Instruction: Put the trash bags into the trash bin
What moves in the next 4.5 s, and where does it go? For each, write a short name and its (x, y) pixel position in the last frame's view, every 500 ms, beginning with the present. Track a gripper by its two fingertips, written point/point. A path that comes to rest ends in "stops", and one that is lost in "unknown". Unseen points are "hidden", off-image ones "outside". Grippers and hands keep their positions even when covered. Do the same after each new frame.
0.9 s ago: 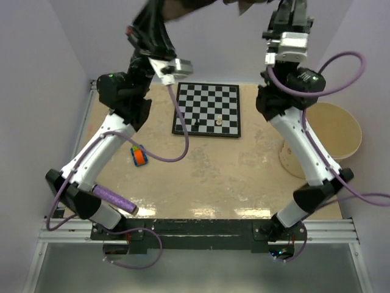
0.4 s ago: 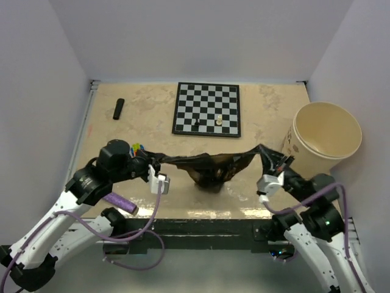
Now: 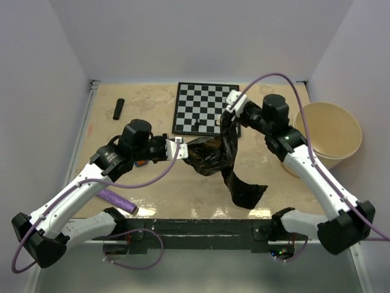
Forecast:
black plastic trash bag: (224, 162) (203, 165) (192, 168) (191, 169) (191, 170) (191, 169) (187, 91) (186, 28) (204, 115) (219, 156)
robot's left gripper: (176, 147)/(176, 147) (174, 137)/(174, 137) (169, 133)/(169, 133) (171, 143)/(171, 143) (172, 143)/(172, 143) (171, 143)/(171, 143) (155, 107)/(155, 107) outside (188, 130)/(188, 130) (177, 155)/(177, 155)
robot's right gripper: (230, 107)/(230, 107) (220, 106)/(231, 94) (214, 144)/(224, 137) (197, 142)/(205, 142) (188, 148)/(194, 149) (188, 146)/(190, 147) (208, 84)/(208, 84) outside (221, 114)/(221, 114) (227, 120)/(228, 120)

